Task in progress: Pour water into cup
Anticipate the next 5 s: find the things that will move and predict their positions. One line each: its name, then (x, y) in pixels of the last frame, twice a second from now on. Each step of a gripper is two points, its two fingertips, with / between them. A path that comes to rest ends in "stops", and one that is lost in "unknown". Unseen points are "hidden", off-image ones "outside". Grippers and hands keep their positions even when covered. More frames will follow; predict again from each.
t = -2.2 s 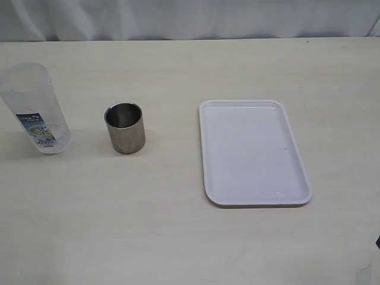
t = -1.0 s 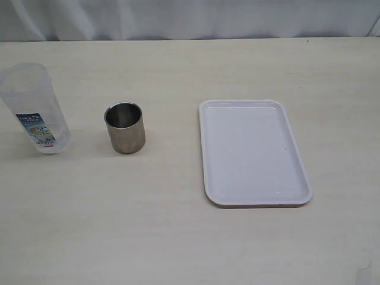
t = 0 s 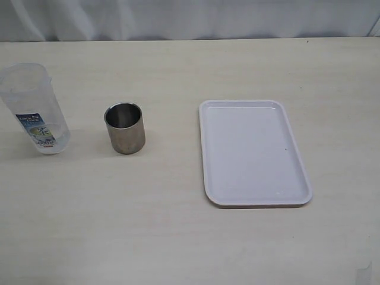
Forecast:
robot's left gripper: outside outside outside/(45, 112) (4, 87)/(57, 96) (13, 93)/(63, 101) (22, 95)/(69, 103) (24, 94)/(67, 101) (30, 95)/(62, 100) stops
robot's right gripper: outside (322, 70)/(369, 61) (300, 74)/(343, 62) (299, 74)/(343, 62) (298, 75)/(341, 63) (298, 75)/(341, 63) (270, 86)/(311, 66) (202, 118)/(225, 82) (153, 128)/(175, 91) (136, 136)/(155, 98) (112, 143)/(129, 106)

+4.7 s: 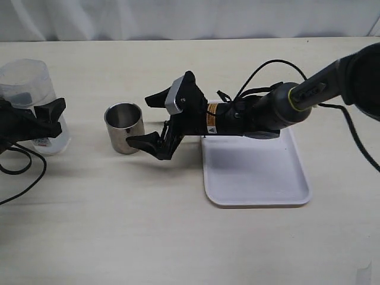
clear plastic container with blue label: (34, 107) (35, 107) (35, 107) (35, 107) (36, 107) (37, 107) (39, 105) (45, 94) (56, 81) (67, 76) (75, 72)
robot's left gripper: (31, 95)/(64, 101) (32, 95)/(64, 101) (32, 95)/(64, 101) (33, 95)/(65, 101) (34, 95)/(66, 102) (35, 96)/(66, 102) (35, 96)/(67, 102) (41, 77)/(72, 86) (53, 63)/(82, 78) (73, 60)/(99, 84) (73, 55)/(97, 84)
robot's right gripper: (126, 140)/(144, 103) (105, 145)/(121, 108) (103, 144)/(119, 107) (102, 144)/(119, 107) (93, 146)/(112, 110) (98, 147)/(118, 112) (102, 143)/(115, 117) stops

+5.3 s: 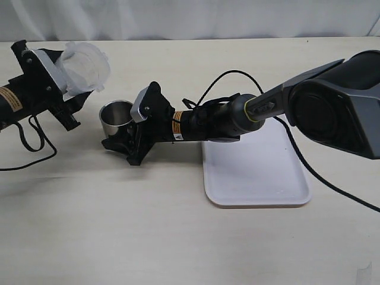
clear plastic container with blue label: (79, 71) (80, 70) (80, 70) (81, 70) (82, 72) (86, 73) (86, 71) (85, 70) (84, 68) (83, 66) (83, 65)
robot's left gripper: (74, 53)/(95, 85) (79, 52)/(97, 85) (80, 47)/(96, 81) (81, 46)/(95, 80) (85, 48)/(97, 83) (90, 48)/(100, 83) (90, 45)/(99, 80) (88, 43)/(97, 78) (88, 43)/(96, 77) (86, 39)/(94, 73) (87, 38)/(93, 71)

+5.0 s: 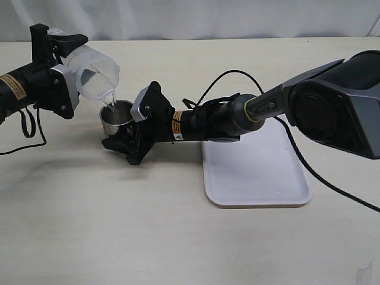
clear plastic container with blue label: (83, 65) (84, 64) (84, 61) (83, 59) (83, 58) (83, 58) (85, 57) (86, 57) (86, 56) (87, 59) (88, 62)
robot's left gripper: (87, 38)/(93, 71) (87, 37)/(93, 70) (88, 34)/(92, 66) (89, 34)/(92, 65) (90, 33)/(92, 64) (90, 34)/(91, 63) (96, 34)/(97, 63) (97, 34)/(97, 63) (97, 33)/(97, 62) (97, 36)/(98, 65) (98, 39)/(98, 68)

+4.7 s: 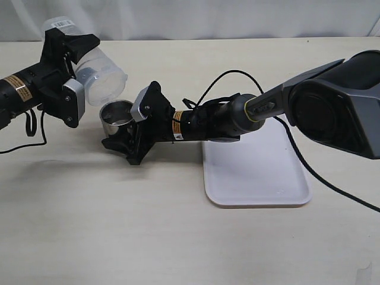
clear plastic container with blue label: (87, 62) (88, 62) (88, 60) (64, 31) (46, 10) (34, 11) (45, 25) (46, 30) (48, 34) (49, 36) (50, 39)
robot's left gripper: (98, 39)/(97, 68) (98, 39)/(98, 68) (93, 30)/(102, 64) (50, 10)/(83, 30) (42, 6)/(75, 12) (24, 10)/(55, 11) (37, 23)/(66, 24) (42, 24)/(70, 27) (46, 29)/(74, 34) (47, 29)/(74, 34) (41, 27)/(79, 34)

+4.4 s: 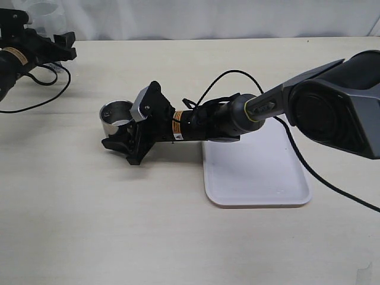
clear plastic container with blue label: (49, 36) (50, 38) (50, 41) (51, 44) (51, 45) (51, 46) stops
robot's left gripper: (47, 29)/(74, 34) (41, 27)/(79, 34) (43, 30)/(81, 36) (45, 39)/(83, 46) (45, 41)/(83, 48) (39, 40)/(78, 47) (15, 39)/(60, 44) (4, 36)/(52, 42) outside/(19, 14) outside outside

